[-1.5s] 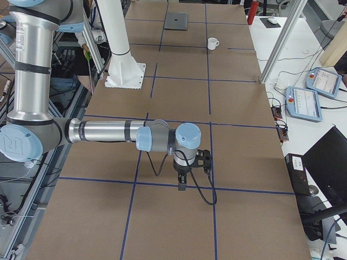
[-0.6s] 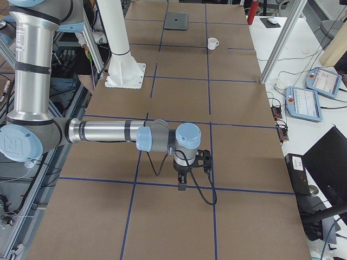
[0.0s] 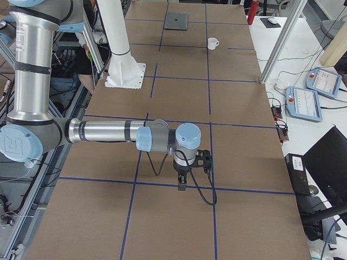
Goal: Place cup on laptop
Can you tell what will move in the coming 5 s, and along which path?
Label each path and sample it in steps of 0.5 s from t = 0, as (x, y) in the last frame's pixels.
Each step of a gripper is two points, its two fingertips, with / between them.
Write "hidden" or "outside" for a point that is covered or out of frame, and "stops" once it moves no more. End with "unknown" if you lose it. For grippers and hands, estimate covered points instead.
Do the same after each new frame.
white cup: (213, 43) (213, 43) (213, 43) (212, 44) (212, 44) (211, 44) (211, 37) (199, 27) (180, 16) (178, 16) (176, 16)
right gripper: outside outside (219, 32)/(216, 27) (218, 36)/(216, 33) (218, 41)/(216, 38) (217, 45)/(216, 43) (216, 38)/(216, 36) (204, 28)/(204, 27) (185, 18)/(185, 16) (183, 17)/(182, 16) (181, 17)/(180, 16)

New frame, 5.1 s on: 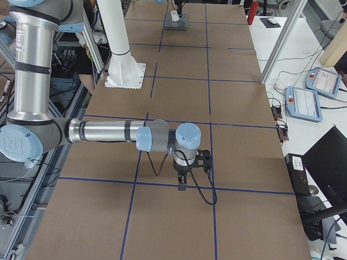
right gripper: (181, 17)/(180, 16) (182, 14)/(181, 11) (183, 10)/(181, 7) (184, 7)/(182, 3) outside outside outside outside outside outside outside

